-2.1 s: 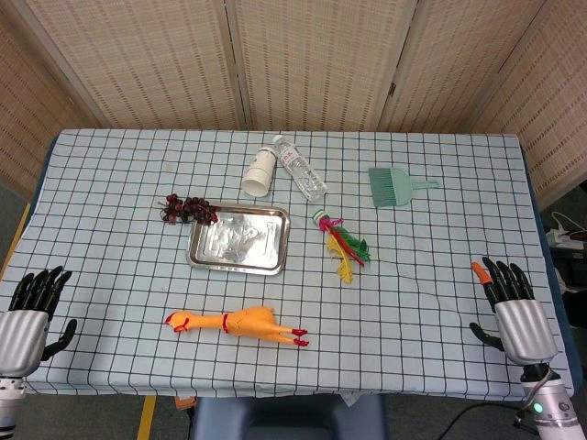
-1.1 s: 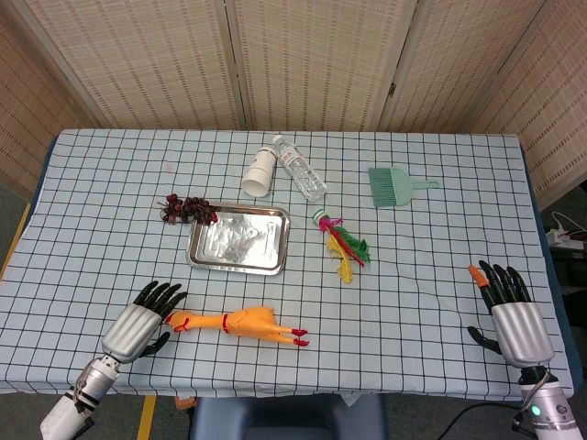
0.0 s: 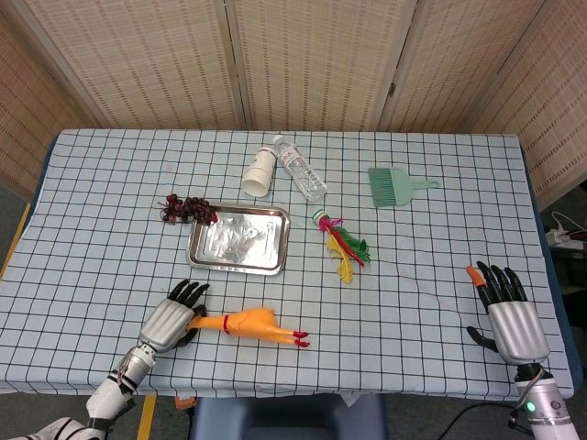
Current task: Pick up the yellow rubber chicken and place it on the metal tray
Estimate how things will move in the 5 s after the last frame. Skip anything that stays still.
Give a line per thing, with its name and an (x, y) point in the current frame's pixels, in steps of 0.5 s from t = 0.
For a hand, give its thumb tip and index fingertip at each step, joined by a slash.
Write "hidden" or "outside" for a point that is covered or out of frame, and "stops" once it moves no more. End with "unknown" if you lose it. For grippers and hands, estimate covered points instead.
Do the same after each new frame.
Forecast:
yellow rubber chicken: (240, 325) (248, 327) (260, 324) (262, 322) (267, 321) (275, 322) (277, 322) (275, 318) (271, 313) (266, 306) (268, 311)
left robot hand: (197, 328)/(205, 307) (202, 327)/(210, 313) (208, 334)/(216, 318) (211, 334)/(218, 319) (216, 335)/(223, 318) (225, 336)/(232, 319) (228, 334)/(235, 317) (226, 330)/(232, 315) (221, 325)/(227, 309) (215, 321)/(220, 303) (218, 324)/(223, 307)
right robot hand: (468, 328)/(468, 268) (468, 329)/(466, 269) (444, 341)/(438, 280) (400, 342)/(384, 281) (358, 340)/(340, 279) (313, 338)/(296, 277) (293, 337)/(283, 300) (289, 329)/(280, 299) (295, 335)/(281, 291) (302, 337)/(280, 274) (297, 331)/(280, 279)

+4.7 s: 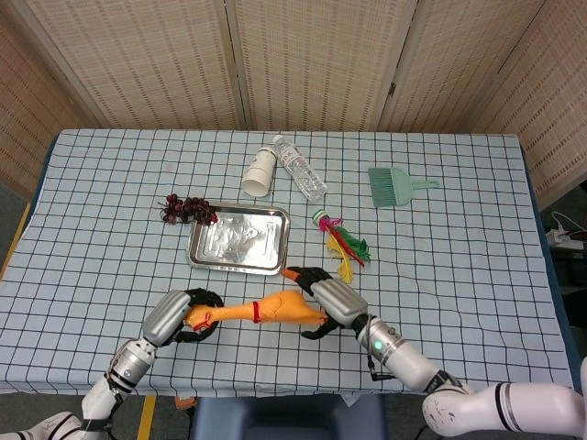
yellow rubber chicken: (268, 311) (269, 312) (270, 314) (269, 318) (265, 303) (261, 272) (250, 232) (239, 224) (232, 228) (225, 230) (215, 242)
left robot hand: (216, 324)/(222, 307) (219, 324)/(224, 308) (220, 324)/(226, 308) (217, 323)/(223, 306) (213, 309)/(219, 292) (212, 276)/(217, 259) (203, 239)/(209, 222) (192, 234)/(197, 215) (184, 235)/(190, 206) (175, 235)/(182, 193) (161, 252)/(172, 210)
right robot hand: (303, 334)/(282, 271) (293, 329)/(280, 284) (287, 326)/(278, 296) (289, 333)/(278, 292) (311, 325)/(296, 255) (350, 315)/(339, 242) (371, 309)/(362, 238) (370, 312)/(361, 241) (371, 316)/(362, 245) (373, 318)/(363, 247) (375, 324)/(365, 249)

